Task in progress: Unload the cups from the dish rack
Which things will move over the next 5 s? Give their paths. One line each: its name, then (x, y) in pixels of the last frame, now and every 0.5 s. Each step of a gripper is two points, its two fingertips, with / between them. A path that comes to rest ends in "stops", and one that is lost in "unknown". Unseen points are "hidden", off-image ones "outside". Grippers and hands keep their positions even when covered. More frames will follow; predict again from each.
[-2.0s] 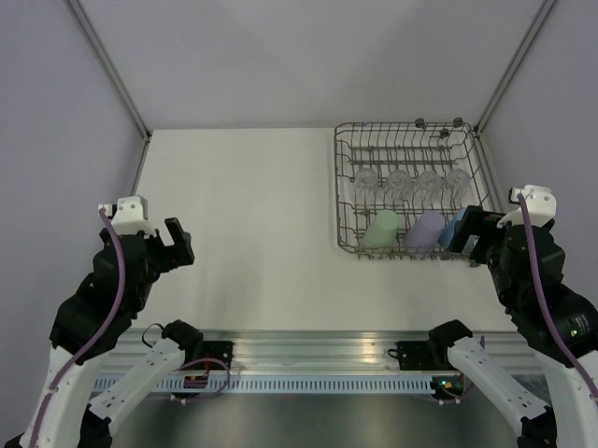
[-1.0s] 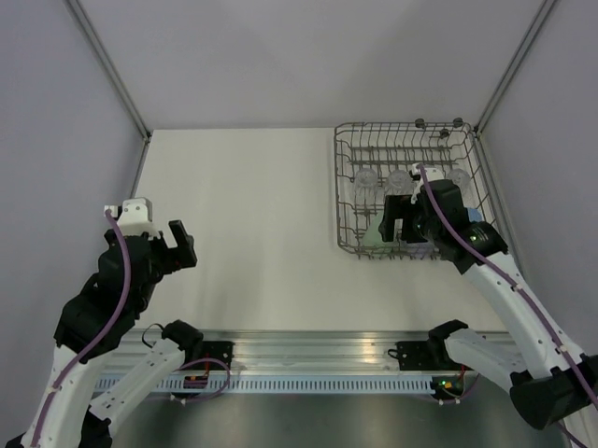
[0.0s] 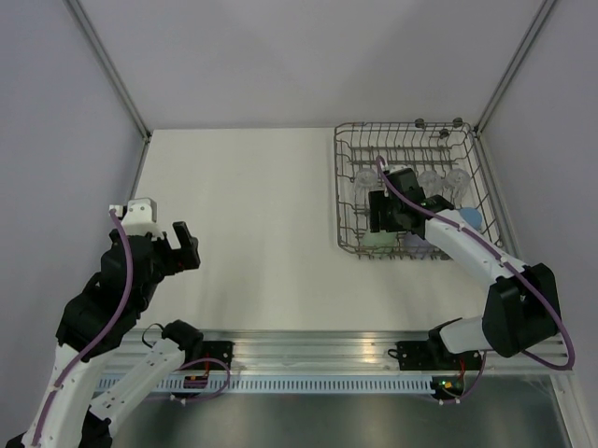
green plastic cup: (381, 231) (383, 219) (346, 206) (321, 208) (308, 208) (289, 194) (244, 177) (222, 169) (215, 186) (217, 191) (219, 191)
robot's left gripper: (157, 243)/(196, 239) (193, 237)/(227, 235) (278, 230)/(290, 233) (292, 220)/(292, 225) (298, 226)/(298, 226) (282, 202)/(282, 202) (245, 181)/(245, 181) (235, 170)/(235, 170) (227, 184)/(227, 184) (229, 192)/(231, 192) (217, 185)/(246, 187)
robot's right gripper: (374, 226)/(397, 224) (378, 208)/(402, 207) (351, 198)/(369, 195) (331, 200)/(336, 197) (323, 203)/(326, 200) (329, 200)/(346, 196) (359, 204)/(388, 199) (376, 214)/(409, 207) (381, 222)/(414, 212) (382, 222)/(415, 212) (386, 218)/(421, 211)

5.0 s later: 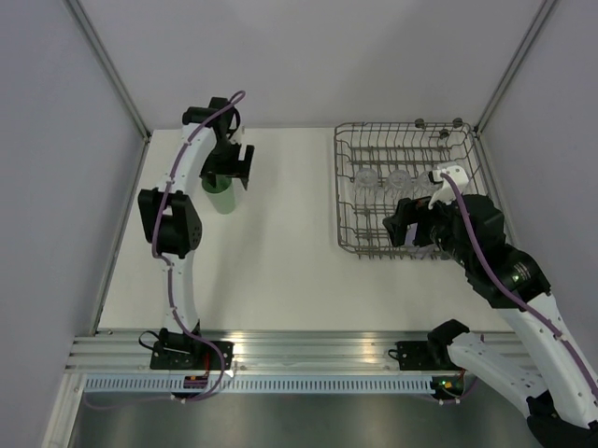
purple plastic cup: (424, 233) (424, 233) (424, 233) (424, 233) (423, 229) (406, 209) (367, 188) (322, 190) (315, 195) (315, 194) (289, 174)
robot's left gripper: (218, 187)/(246, 188) (190, 160)/(225, 159) (190, 219)/(223, 216) (191, 228)/(223, 226) (187, 228)/(220, 225) (200, 225)/(230, 221) (252, 212)/(265, 212) (280, 206)/(280, 213) (290, 203)/(288, 205) (295, 201)/(295, 201) (285, 182)/(285, 182)
robot's right gripper: (385, 219)/(419, 211) (405, 215)/(442, 218) (417, 215)/(452, 222) (415, 220)/(446, 227) (421, 221)/(445, 226) (422, 203)/(447, 208) (378, 178)/(393, 181) (342, 182)/(346, 181) (333, 188)/(336, 186) (334, 186)/(338, 184) (344, 188)/(364, 189)

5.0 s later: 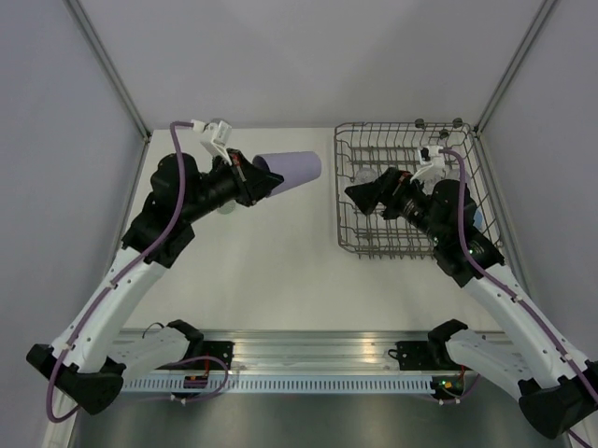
purple plastic cup: (287, 172) (261, 176) (257, 187) (253, 188) stops
robot's left gripper: (282, 177)/(282, 177) (272, 175)/(272, 175) (270, 185)/(270, 185) (266, 186)/(266, 186) (268, 190)/(270, 191) (263, 183)/(281, 190) (235, 160)/(269, 168) (186, 206)/(224, 205) (192, 232)/(227, 233) (205, 231)/(238, 234) (211, 233)/(243, 237)
robot's right gripper: (348, 189)/(370, 190) (371, 197)/(401, 196) (381, 207)/(413, 203) (383, 210)/(416, 205) (382, 210)/(415, 205) (381, 212)/(414, 207) (404, 213)/(442, 213) (435, 218)/(474, 225) (453, 204)/(487, 220) (456, 211)/(485, 227) (458, 215)/(480, 227)

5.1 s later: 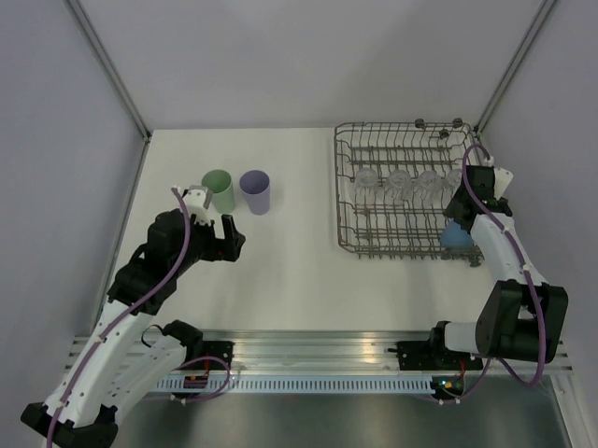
blue plastic cup: (461, 230) (446, 208) (394, 187) (336, 192) (314, 199) (307, 201) (303, 192) (295, 187) (288, 182) (290, 186) (291, 192)
robot's left gripper: (211, 233)/(243, 237) (221, 232)/(252, 238) (258, 220)/(277, 227) (274, 207)/(280, 213) (284, 204)/(284, 211) (291, 212)/(291, 212) (287, 196)/(287, 196) (286, 172)/(286, 172) (285, 165)/(285, 165) (301, 187)/(301, 187) (302, 196)/(302, 196)
robot's right gripper: (458, 215)/(480, 227) (451, 194)/(473, 206) (408, 176)/(422, 186) (354, 186)/(358, 192) (331, 193)/(330, 197) (328, 193)/(329, 195) (338, 188)/(353, 190) (382, 198)/(412, 202) (400, 208)/(434, 213) (404, 212)/(438, 216) (402, 215)/(437, 218)

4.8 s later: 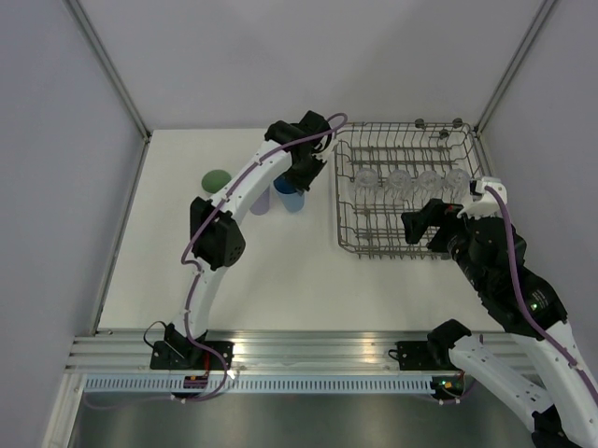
clear tumbler: (366, 185) (366, 185) (366, 185) (366, 185) (366, 185) (366, 185) (366, 185) (366, 185) (366, 184) (367, 178) (359, 163)
robot's left gripper: (301, 194)/(301, 194) (304, 195)/(306, 197) (298, 190)/(313, 201) (289, 155)/(318, 172) (207, 150)/(249, 154) (168, 209)/(209, 207) (175, 215)/(214, 214) (184, 216)/(222, 216) (186, 216)/(224, 217) (192, 215)/(230, 217) (251, 204)/(277, 214)
robot's right gripper: (403, 214)/(438, 217) (400, 218)/(434, 219) (399, 218)/(434, 219) (398, 205)/(432, 208) (371, 189)/(405, 192) (360, 174)/(393, 174) (355, 176)/(386, 173) (356, 180)/(384, 177) (357, 183)/(379, 180) (359, 171)/(383, 169) (356, 156)/(380, 154)

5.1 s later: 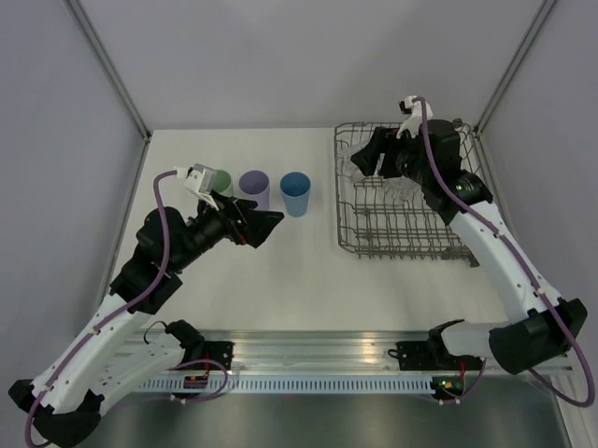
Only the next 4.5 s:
clear tumbler: (357, 161) (336, 173) (315, 190) (316, 193) (294, 204) (285, 226) (292, 239) stops
robot's left gripper: (258, 202)/(282, 212) (291, 187)/(297, 205) (307, 193)/(306, 201) (309, 202)/(309, 202) (290, 205)/(290, 205) (292, 228)/(292, 228) (304, 246)/(304, 246) (305, 246)/(308, 247) (299, 235)/(318, 248) (256, 199)/(290, 211)
robot's right gripper: (355, 157)/(378, 155) (343, 171)/(351, 165) (327, 189)/(328, 179) (324, 188)/(330, 175) (359, 191)/(389, 184) (382, 202)/(417, 196) (388, 209)/(423, 202) (387, 210)/(423, 203) (390, 206)/(427, 201) (394, 184)/(429, 187)

